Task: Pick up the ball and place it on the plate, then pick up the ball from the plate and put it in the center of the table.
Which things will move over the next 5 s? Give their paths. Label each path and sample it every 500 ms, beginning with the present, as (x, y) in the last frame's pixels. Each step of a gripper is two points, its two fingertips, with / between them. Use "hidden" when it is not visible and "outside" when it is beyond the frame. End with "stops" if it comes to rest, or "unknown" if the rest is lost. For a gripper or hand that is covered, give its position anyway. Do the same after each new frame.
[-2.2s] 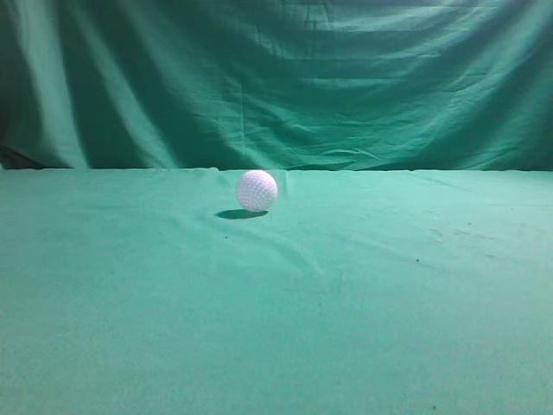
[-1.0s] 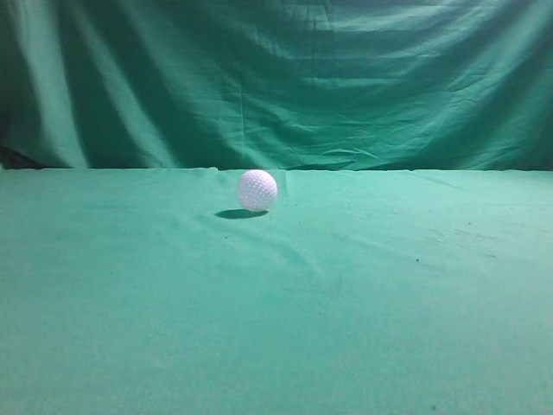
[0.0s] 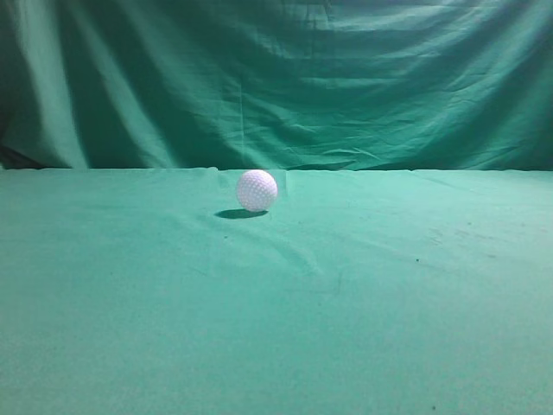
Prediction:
white dimpled ball: (257, 190) (257, 190) (257, 190) (257, 190) (257, 190) (257, 190) (256, 190) (251, 181) (235, 95) hidden hidden
left gripper: outside outside outside (176, 60)/(191, 56) (226, 139)/(256, 138) (231, 170)/(279, 171) (235, 200)/(279, 202) (237, 193)/(272, 197) (226, 113)/(259, 108) outside outside

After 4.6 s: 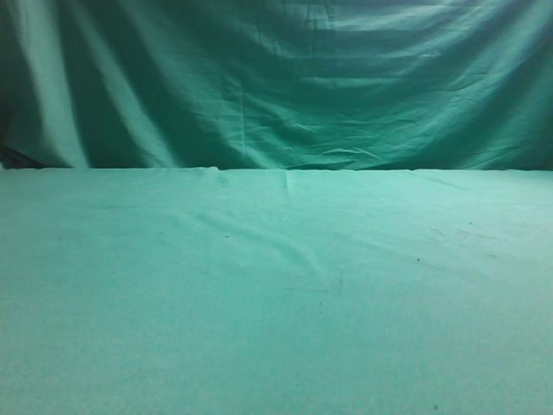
white dimpled ball: hidden hidden hidden hidden hidden hidden hidden hidden hidden (54, 211) (231, 221)
right gripper: outside outside outside outside (521, 57)/(543, 61) (513, 89)/(534, 92) (505, 114)/(525, 117) (500, 125)/(521, 127) (501, 126)/(522, 128) (509, 103)/(530, 106) (540, 111)/(549, 113)

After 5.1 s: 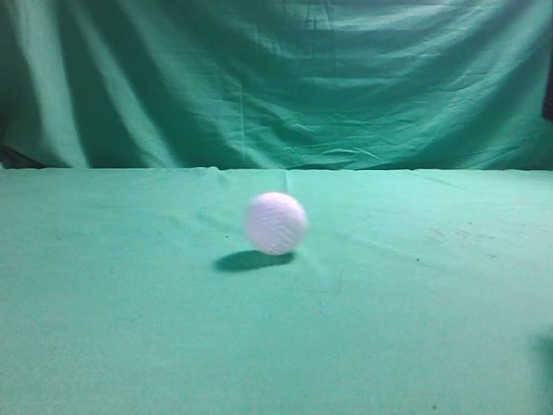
white dimpled ball: (276, 223) (401, 221) (478, 217) (510, 216) (491, 196) (431, 155) (371, 114) (298, 145) (271, 172) (266, 176) (266, 190)
right gripper: (548, 118)/(551, 119) (482, 126)/(501, 134) (437, 190)/(530, 188) (434, 222)/(537, 216) (420, 215)/(508, 209) (377, 175)/(447, 172) (335, 135)/(385, 135) (269, 164)/(312, 163) (243, 190)/(284, 188) (237, 193)/(279, 191) (232, 207)/(286, 205)

